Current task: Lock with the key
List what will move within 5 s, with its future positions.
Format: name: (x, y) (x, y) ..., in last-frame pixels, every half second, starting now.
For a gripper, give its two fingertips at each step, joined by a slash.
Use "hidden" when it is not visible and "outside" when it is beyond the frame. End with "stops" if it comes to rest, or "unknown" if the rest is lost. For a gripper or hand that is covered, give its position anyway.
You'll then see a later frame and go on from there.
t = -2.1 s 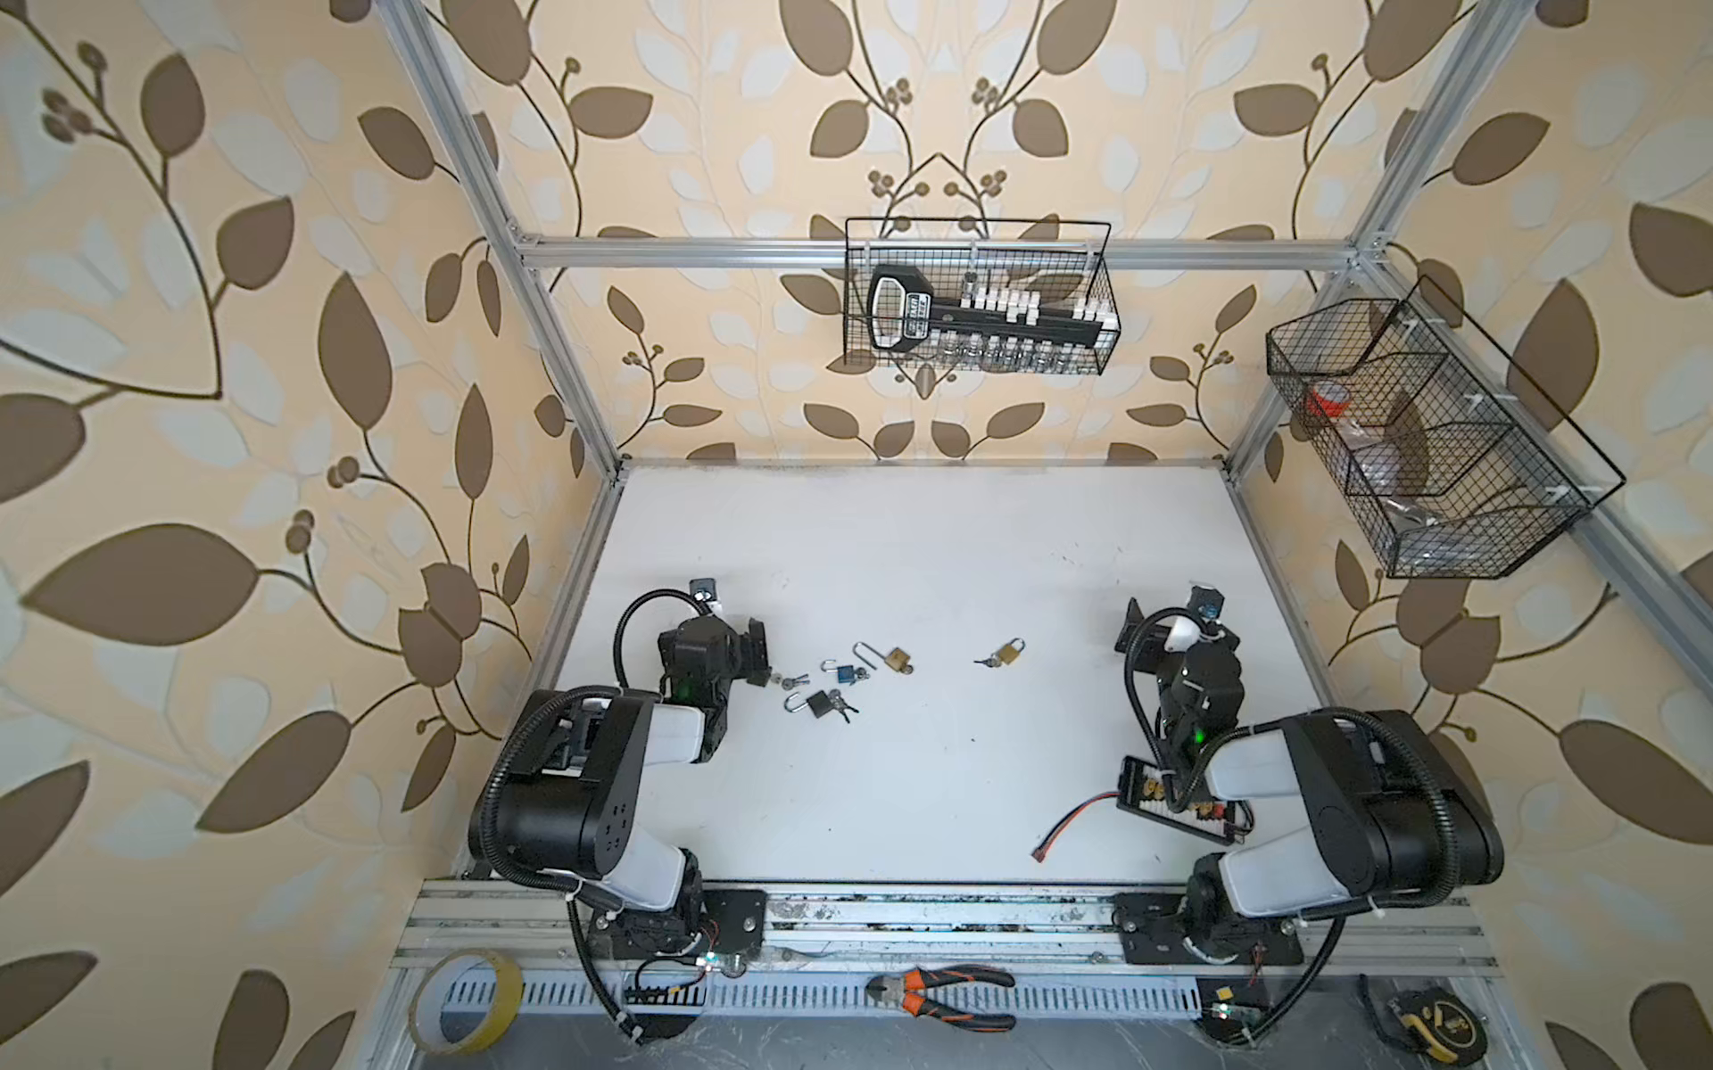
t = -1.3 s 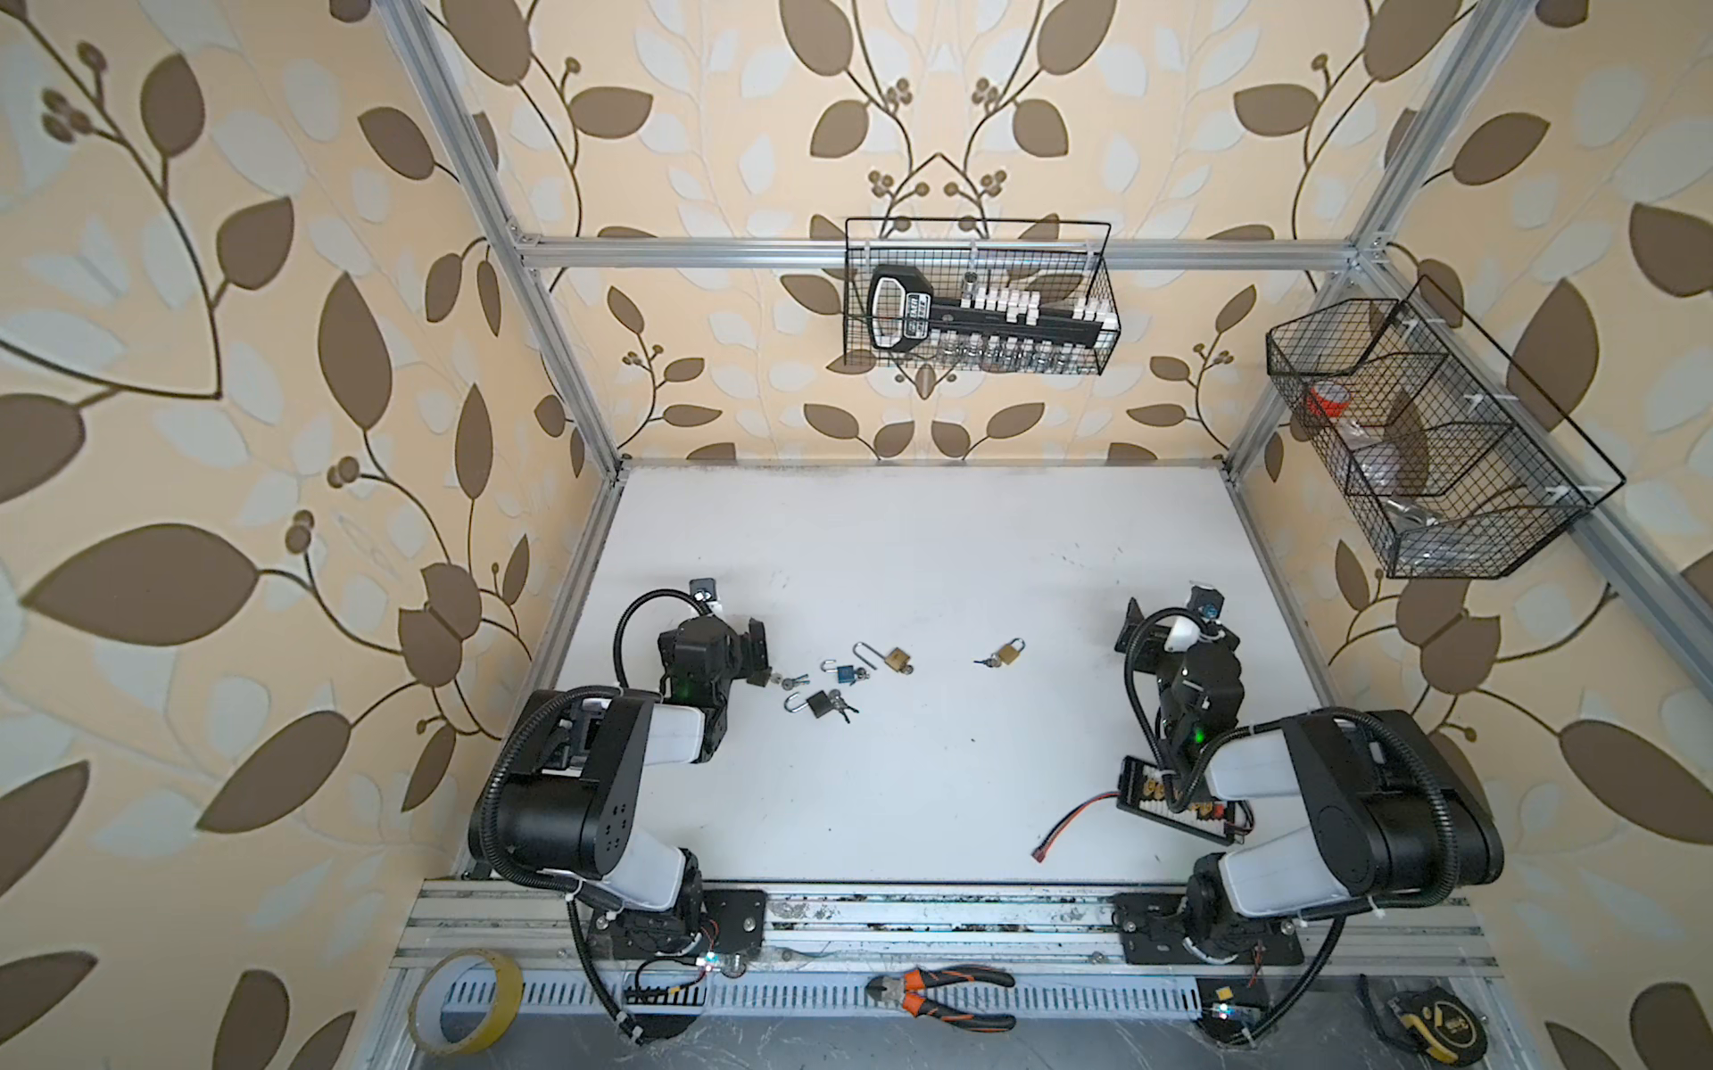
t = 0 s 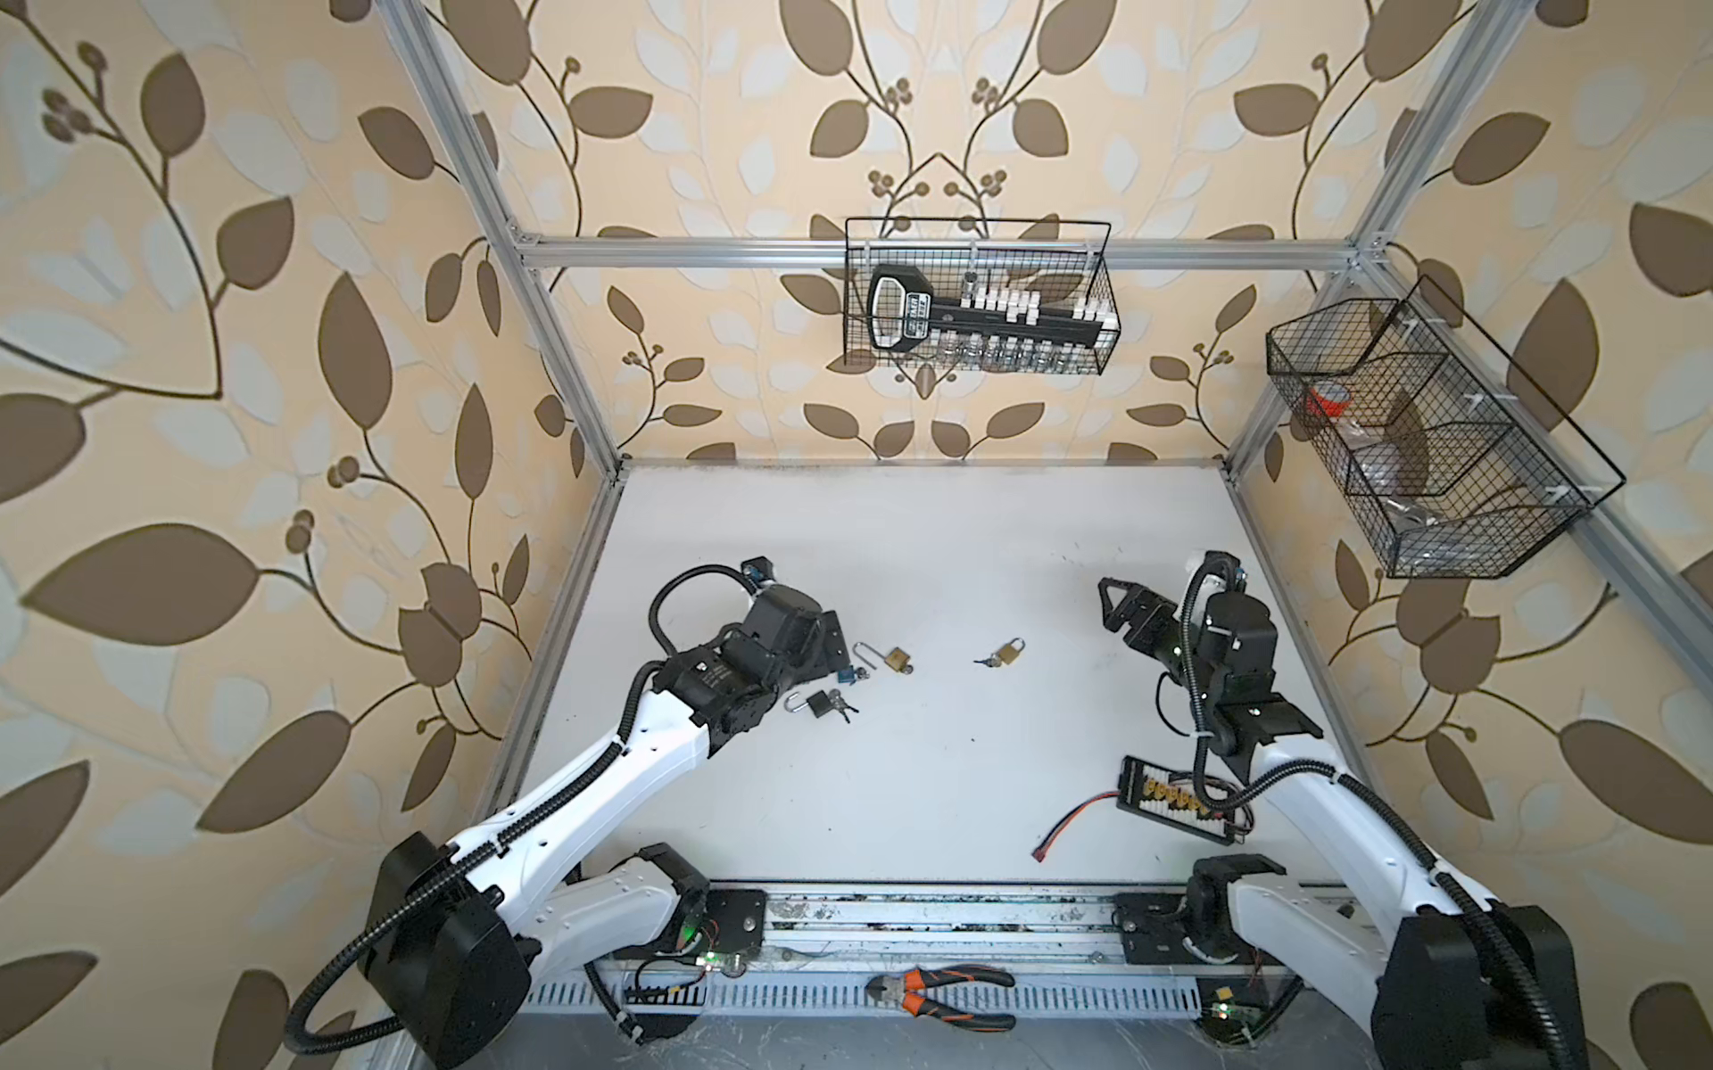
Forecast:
long-shackle brass padlock: (889, 655) (889, 655) (889, 655) (889, 655) (889, 657) (889, 660) (889, 663) (932, 654) (932, 649) (932, 667) (931, 667)
robot's left gripper: (765, 649)/(835, 631) (820, 669)/(886, 657) (761, 678)/(808, 640) (754, 690)/(792, 646) (758, 691)/(794, 648) (758, 693)/(795, 650) (756, 689)/(793, 646) (777, 648)/(817, 615) (873, 627)/(909, 623) (914, 633)/(930, 637) (924, 637)/(929, 639)
robot's right gripper: (1102, 584)/(1150, 607) (971, 632)/(1008, 621) (893, 660)/(924, 635) (886, 661)/(913, 637) (890, 673)/(913, 651) (888, 668)/(907, 649) (895, 668)/(908, 655) (933, 652)/(948, 640) (943, 668)/(953, 654) (944, 685)/(948, 672) (946, 680)/(950, 668)

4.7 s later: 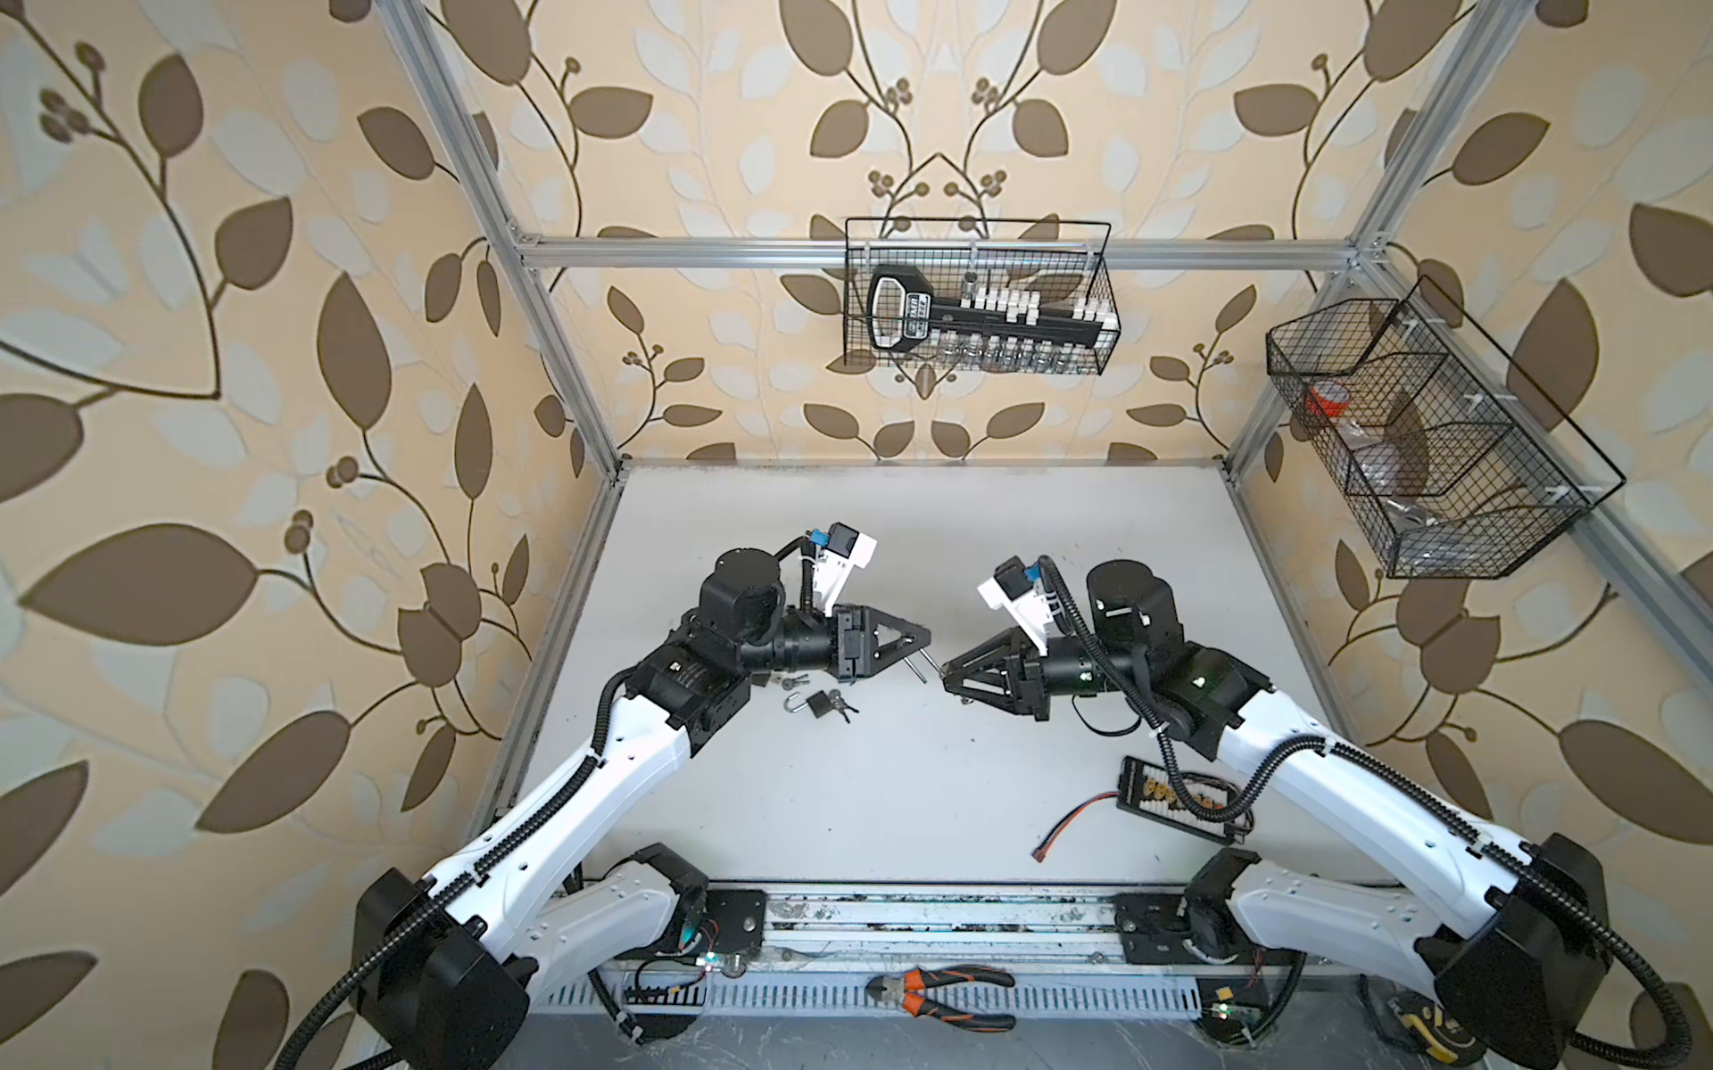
long-shackle brass padlock: (931, 669) (931, 666) (928, 642) (928, 621) (929, 610) (927, 607) (926, 609) (924, 608) (926, 598) (930, 588) (933, 585)
robot's left gripper: (917, 633)/(929, 636) (927, 636)/(928, 637) (918, 612)/(920, 612) (907, 581)/(909, 581) (907, 577)/(908, 577) (907, 575)/(909, 575) (909, 579)/(911, 578) (909, 579)/(911, 579) (912, 555)/(913, 555) stops
robot's right gripper: (946, 682)/(950, 670) (947, 678)/(950, 667) (981, 630)/(1016, 581) (964, 658)/(990, 610) (951, 642)/(973, 603) (941, 631)/(953, 603) (936, 625)/(942, 611) (935, 625)/(939, 617) (940, 601)/(940, 593) stops

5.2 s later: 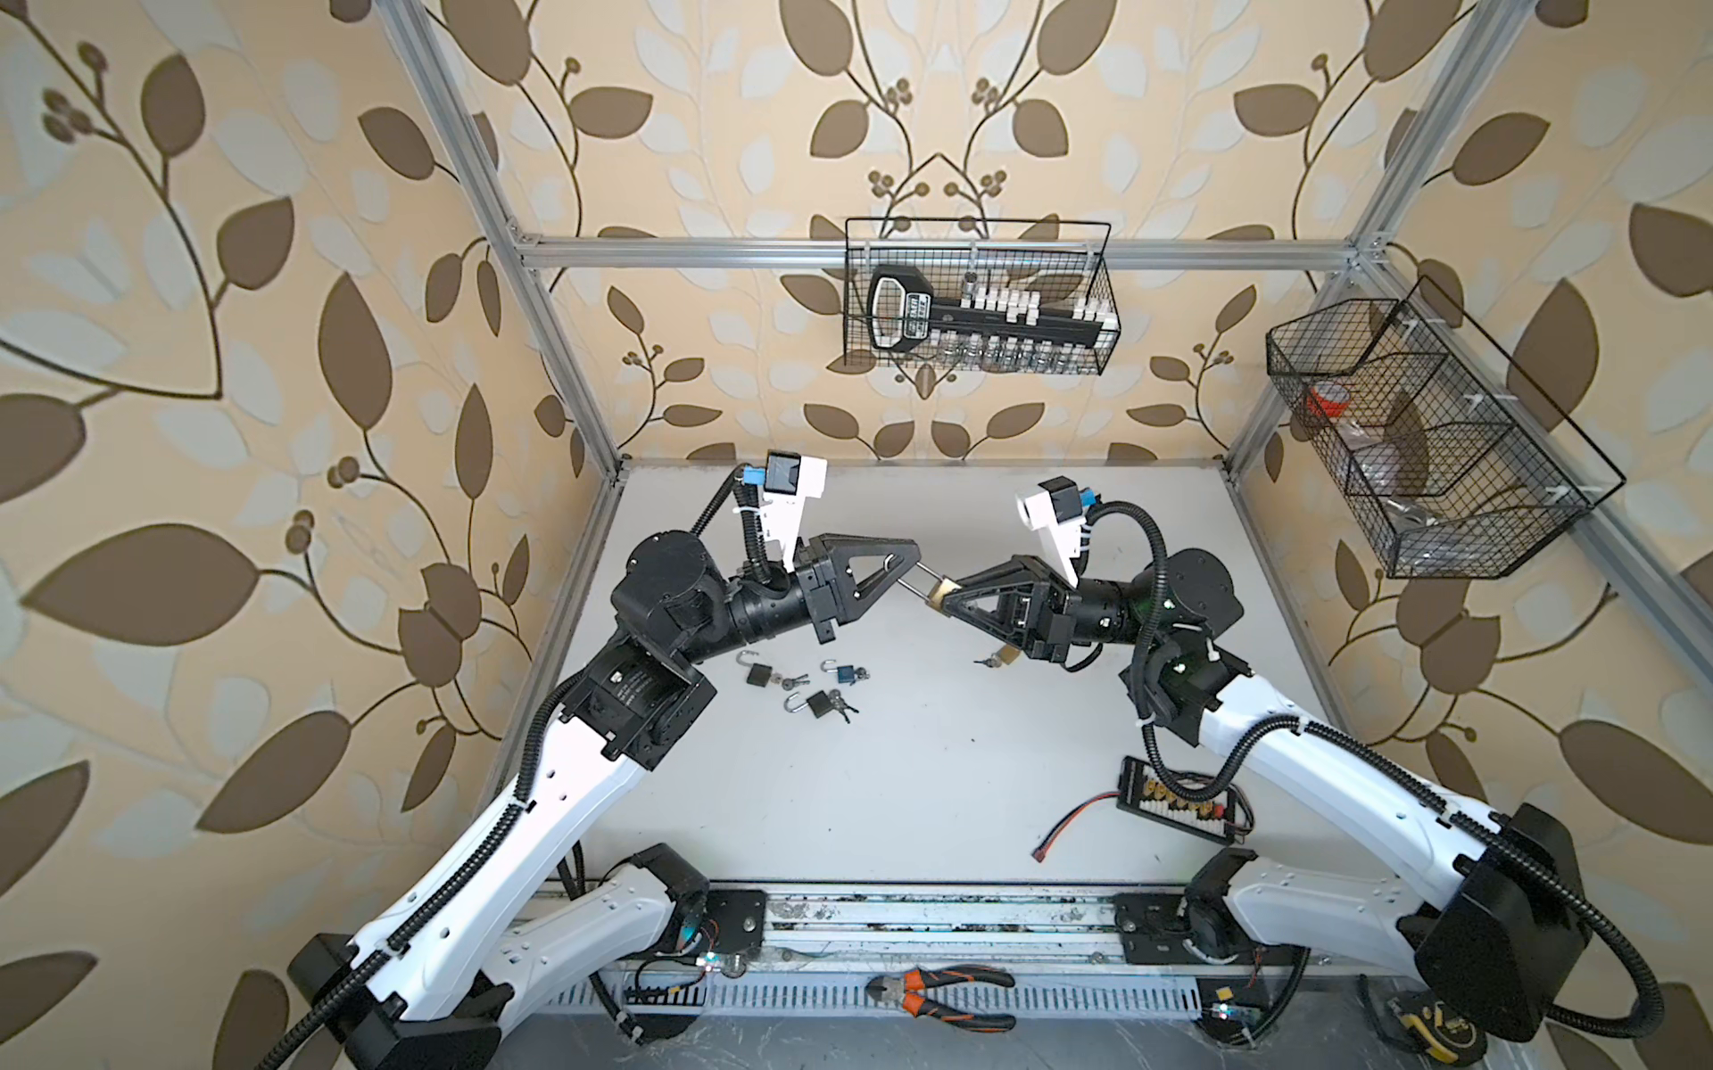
long-shackle brass padlock: (934, 583) (937, 575) (939, 572) (937, 552) (953, 601) (944, 626) (914, 615) (903, 608) stops
small silver key: hidden hidden hidden hidden (980, 639) (968, 647) (936, 632) stops
robot's left gripper: (922, 554)/(923, 556) (925, 545)/(926, 547) (932, 544)/(933, 546) (936, 534)/(938, 536) (940, 560)/(941, 562) (941, 598)/(943, 599) (896, 579)/(899, 579) stops
robot's right gripper: (943, 600)/(940, 595) (942, 589)/(940, 584) (949, 585)/(945, 581) (945, 567)/(941, 562) (955, 595)/(952, 589) (1000, 624)/(1002, 572) (962, 648)/(984, 604) (919, 645)/(942, 614) (920, 624)/(928, 613) (922, 621)/(924, 618) (930, 629)/(932, 627)

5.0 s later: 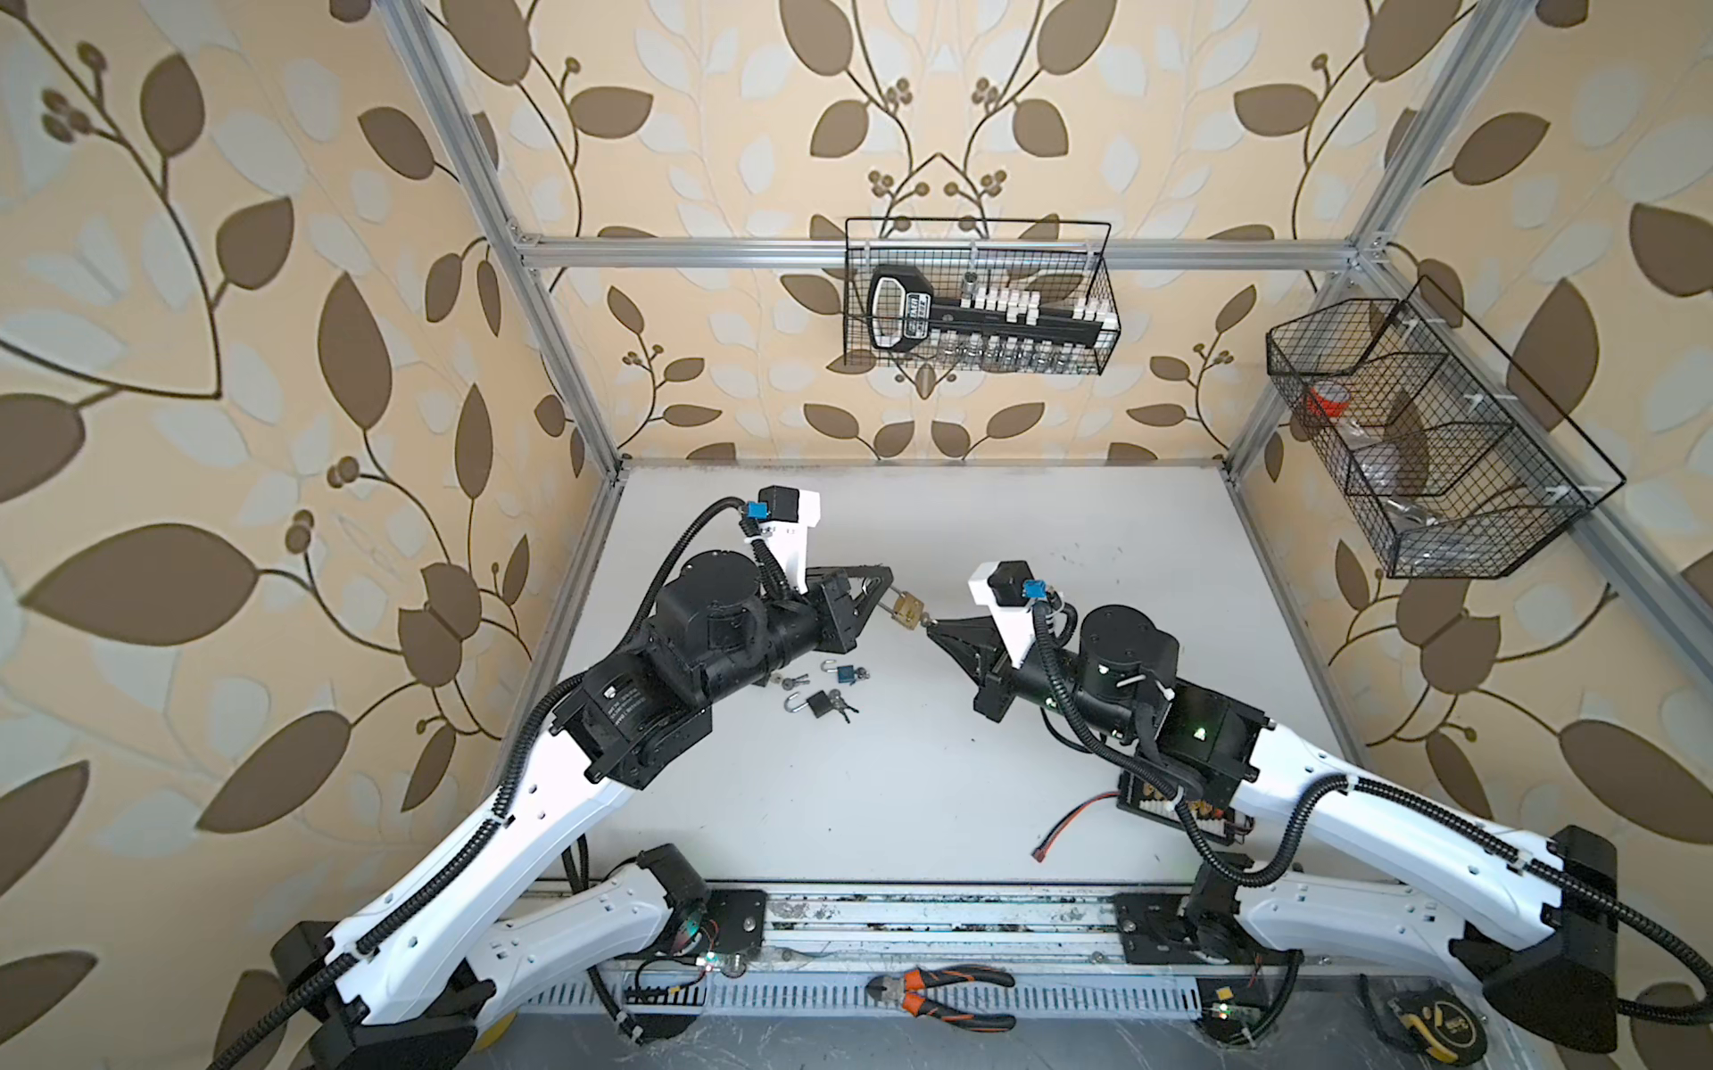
long-shackle brass padlock: (902, 607) (889, 607) (875, 626) (852, 621) (883, 674) (904, 702) (900, 697) (886, 661) (934, 682) (945, 685) (947, 679)
small silver key: (926, 626) (956, 661) (990, 674) (1012, 683) (1052, 685) (1043, 714) (1050, 697) (1055, 690) hidden hidden hidden
robot's left gripper: (885, 574)/(888, 574) (872, 575)/(875, 575) (862, 594)/(865, 594) (837, 583)/(841, 582) (893, 661)/(896, 661) (899, 673)/(903, 672) (896, 669)/(899, 669) (876, 632)/(879, 631) (931, 651)/(934, 651) stops
robot's right gripper: (930, 629)/(932, 627) (958, 665)/(960, 663) (994, 678)/(996, 676) (1008, 687)/(1010, 687) (1059, 693)/(1061, 693) (1046, 710)/(1048, 711) (1057, 683)/(1071, 687) (1031, 631)/(1077, 622) (946, 687)/(988, 635) (937, 699)/(970, 654) (933, 690)/(952, 664)

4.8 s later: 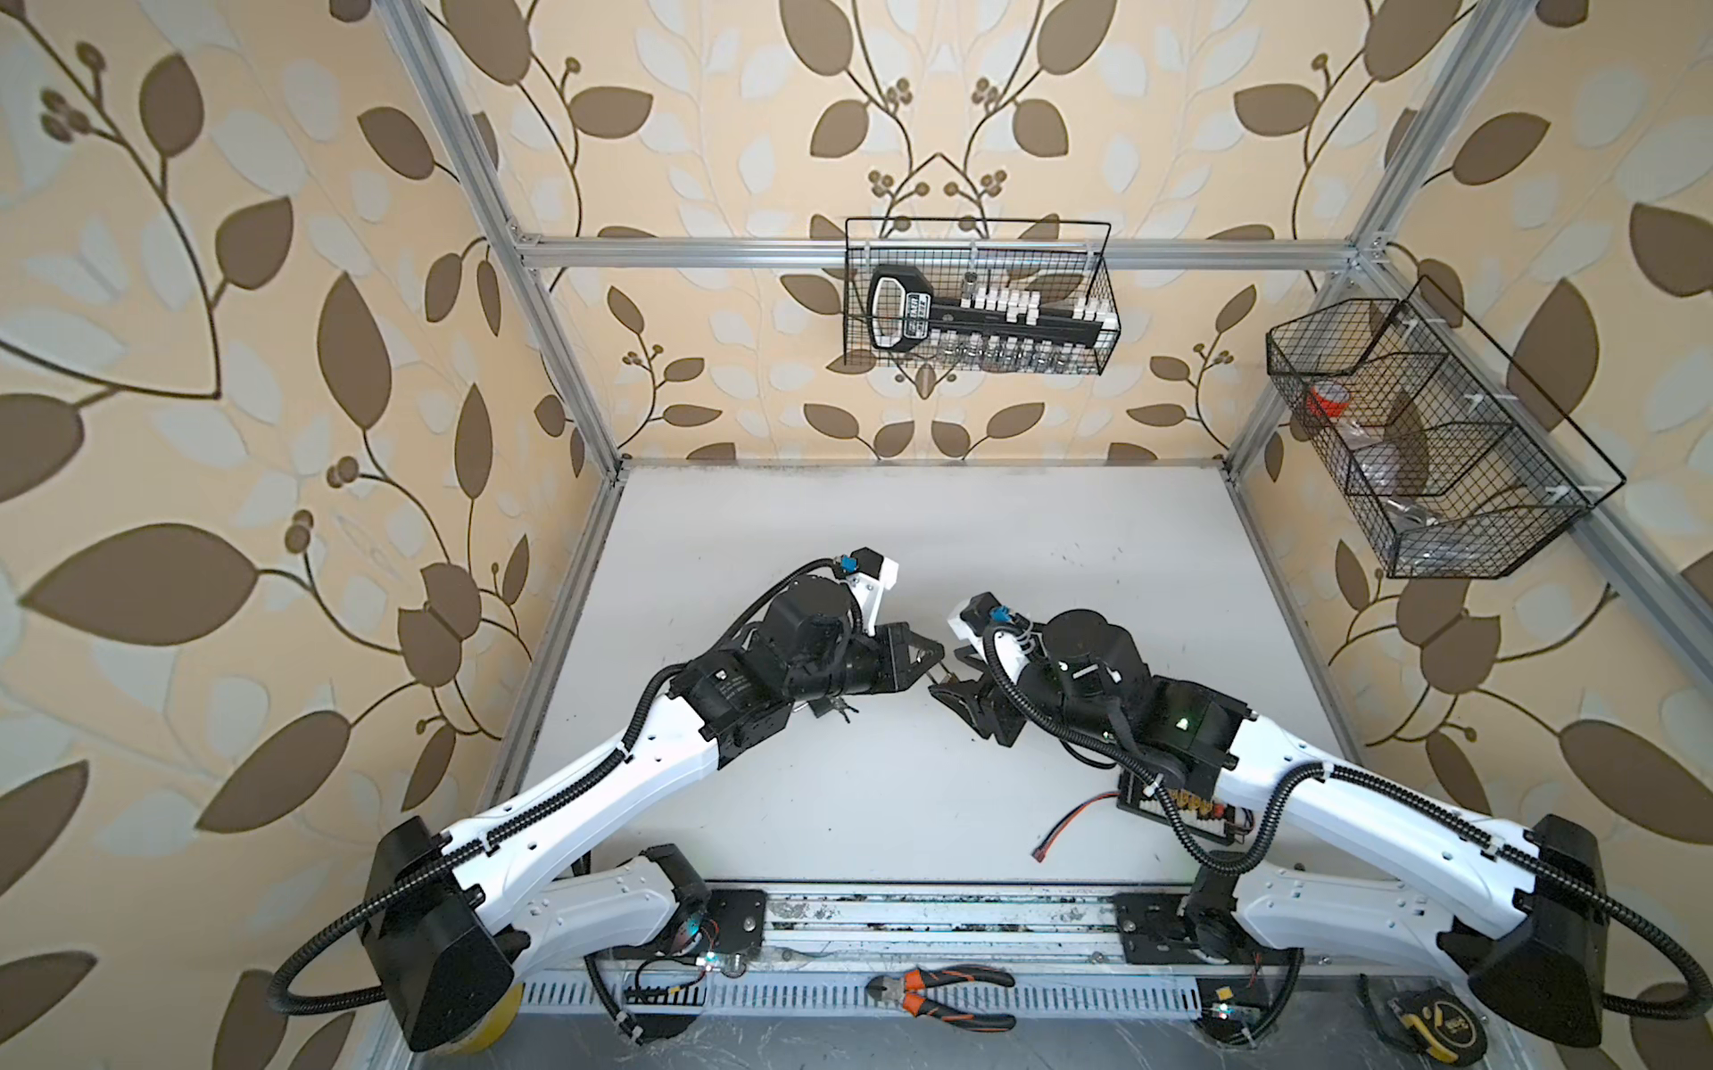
long-shackle brass padlock: (947, 679) (947, 677) (958, 663) (1039, 613) (1055, 621) hidden (1038, 607) (1038, 608) (1038, 609) hidden hidden
robot's left gripper: (940, 652)/(942, 651) (940, 651)/(943, 651) (917, 641)/(963, 637) (858, 625)/(927, 628) (838, 640)/(909, 644) (826, 647)/(898, 650) (829, 651)/(900, 653) (827, 658)/(897, 659) (789, 677)/(853, 659) (767, 684)/(824, 652) (769, 683)/(825, 651)
robot's right gripper: (932, 691)/(956, 657) (935, 691)/(948, 672) (944, 678)/(958, 661) (1036, 630)/(1055, 627) (1049, 638)/(1067, 637) (1045, 635)/(1062, 631) (1039, 629)/(1055, 623) (1031, 625)/(1056, 617) (1037, 607)/(1071, 607) (999, 659)/(1033, 659) (989, 657)/(1022, 658)

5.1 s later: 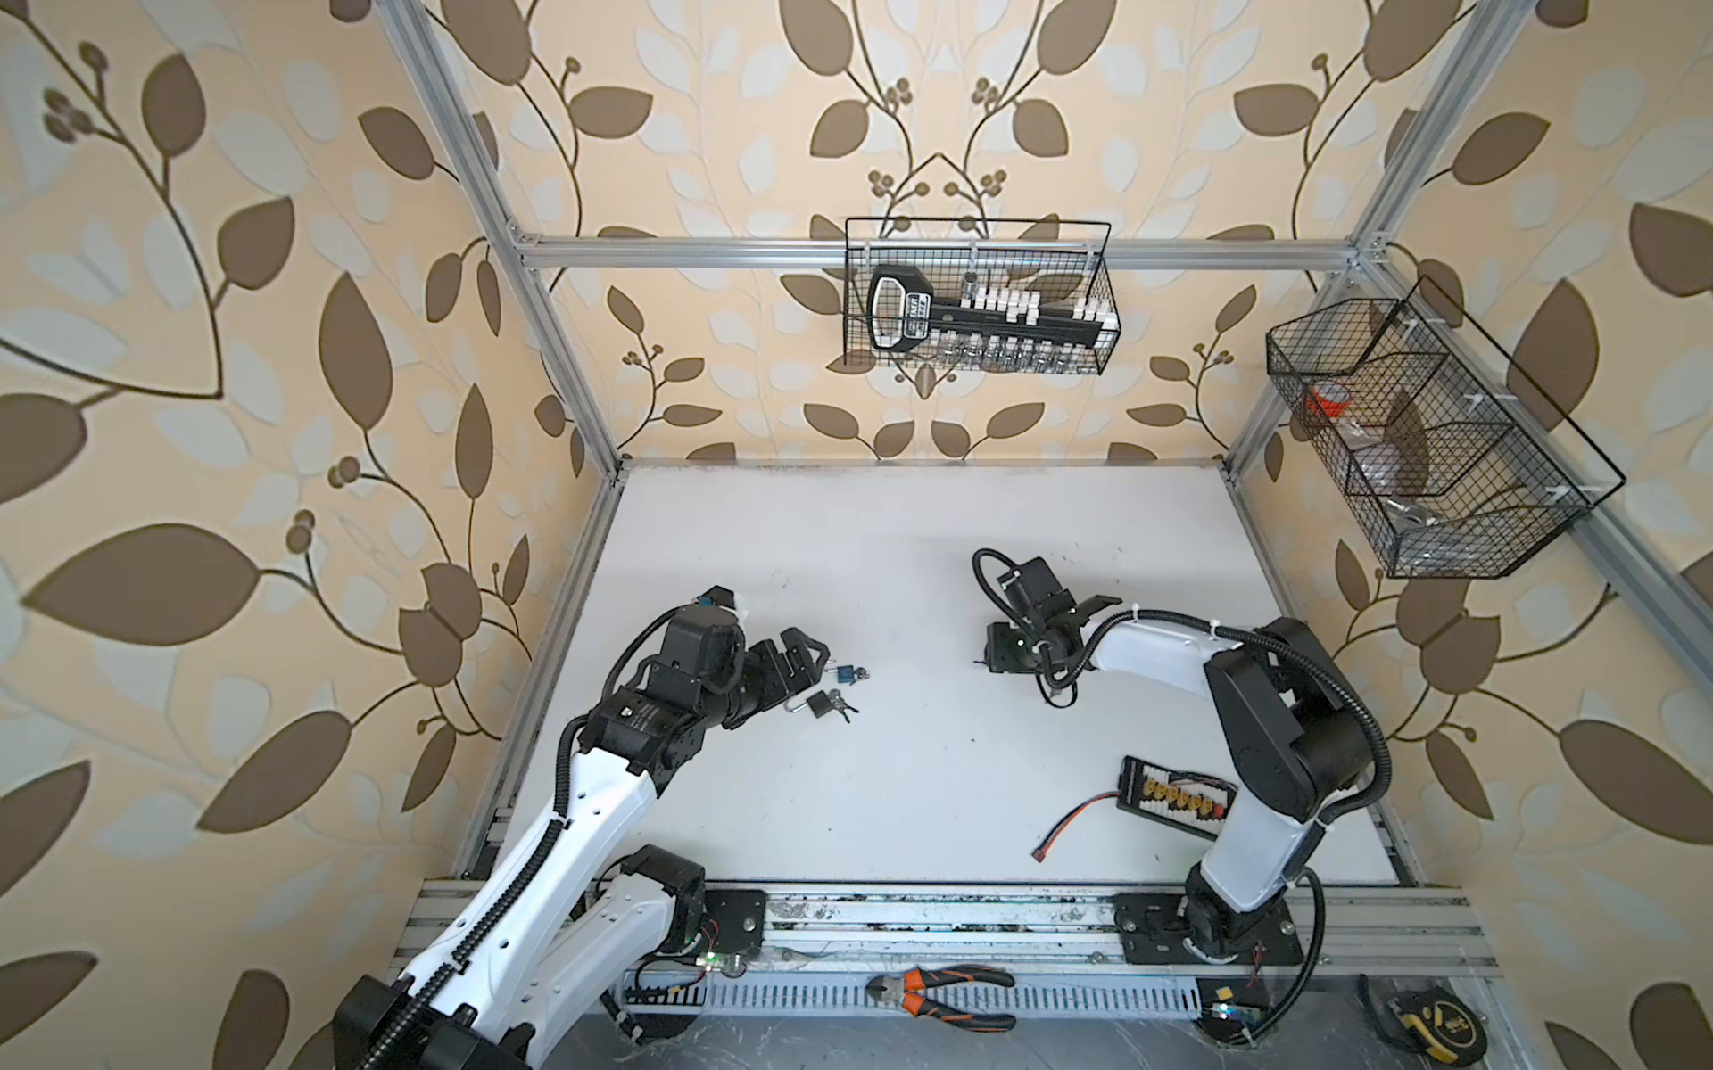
small brass padlock with keys: (1004, 653) (998, 658) hidden hidden (980, 616) (950, 650) (948, 652) (947, 653) (947, 650) (937, 653) (947, 634)
robot's left gripper: (771, 683)/(826, 652) (772, 685)/(827, 653) (772, 685)/(827, 654) (771, 682)/(827, 652) (817, 633)/(868, 614) (900, 624)/(947, 623) (927, 626)/(947, 626) (938, 634)/(951, 633) (941, 633)/(944, 633) (933, 623)/(936, 623) (941, 600)/(944, 600)
robot's right gripper: (988, 655)/(1020, 656) (981, 651)/(1005, 650) (984, 657)/(1001, 654) (988, 648)/(1002, 645) (977, 624)/(989, 616) (943, 666)/(952, 651) (943, 663)/(953, 649) (942, 660)/(952, 646) (942, 660)/(952, 645) (960, 655)/(986, 616) (972, 652)/(988, 616)

